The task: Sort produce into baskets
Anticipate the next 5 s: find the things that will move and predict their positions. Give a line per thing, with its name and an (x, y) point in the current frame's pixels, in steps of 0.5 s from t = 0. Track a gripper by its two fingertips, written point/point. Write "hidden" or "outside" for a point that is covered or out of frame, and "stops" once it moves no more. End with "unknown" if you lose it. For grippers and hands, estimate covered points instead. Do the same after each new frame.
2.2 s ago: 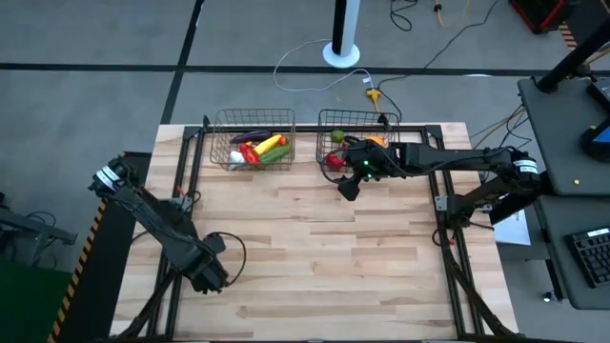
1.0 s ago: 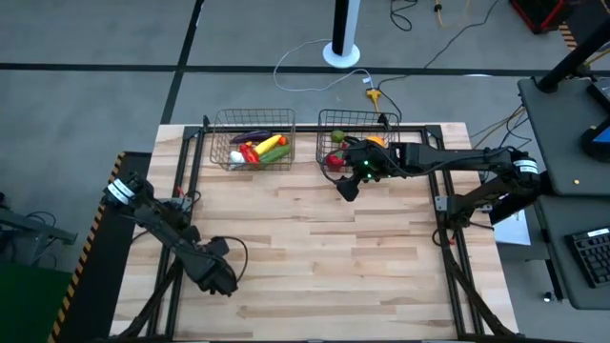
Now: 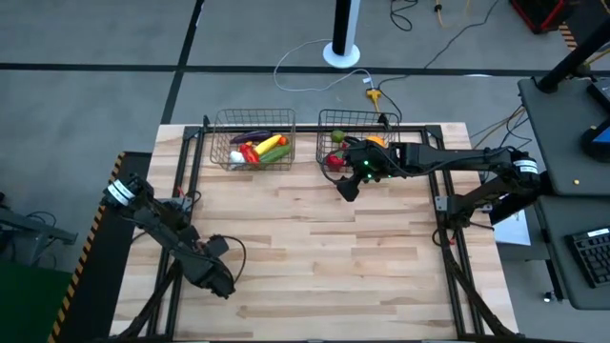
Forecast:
dark red apple: hidden hidden hidden (258, 239) (262, 235) (291, 231) (307, 232) (298, 231) (282, 226) (271, 233) (261, 239)
robot's left gripper: (194, 244)/(204, 262) (203, 251)/(213, 270) (212, 249)/(219, 265) (256, 231)/(264, 249) (261, 219)/(274, 236) (281, 209)/(292, 227) (325, 219)/(328, 241) (308, 219)/(311, 241) (291, 229)/(287, 244) (280, 235)/(274, 250) (273, 233)/(268, 250)
robot's right gripper: (334, 182)/(345, 166) (334, 182)/(346, 166) (334, 182)/(346, 166) (315, 195)/(320, 173) (308, 226)/(303, 198) (323, 217)/(320, 188) (346, 213)/(343, 186) (333, 241)/(327, 213) (310, 248)/(309, 223) (284, 248)/(279, 225) (278, 246)/(275, 221)

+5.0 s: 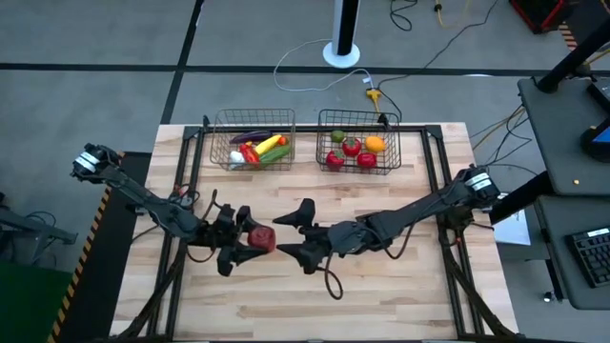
dark red apple: (261, 239) (265, 241) (268, 240) (268, 236) (269, 232) (275, 203) (281, 170) (287, 132) hidden hidden hidden
robot's left gripper: (273, 233)/(268, 250) (275, 232)/(270, 250) (280, 233)/(276, 250) (281, 229)/(277, 249) (276, 224)/(274, 246) (272, 219)/(272, 241) (261, 208)/(264, 229) (254, 203)/(260, 224) (249, 203)/(256, 223) stops
robot's right gripper: (278, 246)/(275, 221) (276, 254)/(269, 232) (275, 252)/(268, 232) (274, 248)/(268, 230) (275, 241)/(270, 223) (276, 223)/(272, 204) (281, 181)/(284, 159) (280, 144)/(288, 123) (303, 152)/(309, 132) (341, 147)/(346, 128) (371, 139)/(377, 123)

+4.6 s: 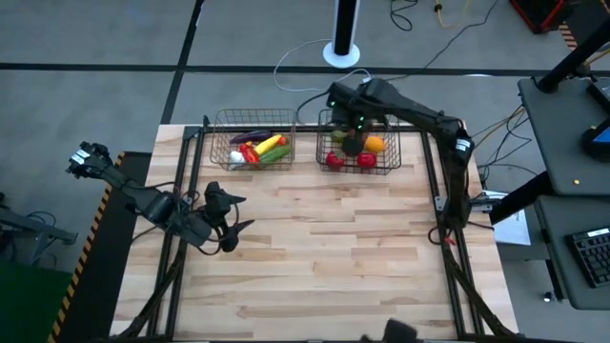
robot's left gripper: (247, 200)/(254, 220) (248, 201)/(256, 220) (249, 201)/(258, 221) (252, 205)/(261, 224) (265, 184)/(276, 204) (258, 169)/(266, 189) (229, 163)/(237, 181) stops
robot's right gripper: (351, 143)/(357, 126) (373, 142)/(377, 125) (373, 147)/(378, 128) (349, 144)/(357, 128) (306, 181)/(303, 156) (332, 179)/(330, 153) (347, 181)/(345, 155) (371, 183)/(370, 157) (392, 187)/(391, 162) (388, 189)/(387, 165) (386, 190)/(386, 166)

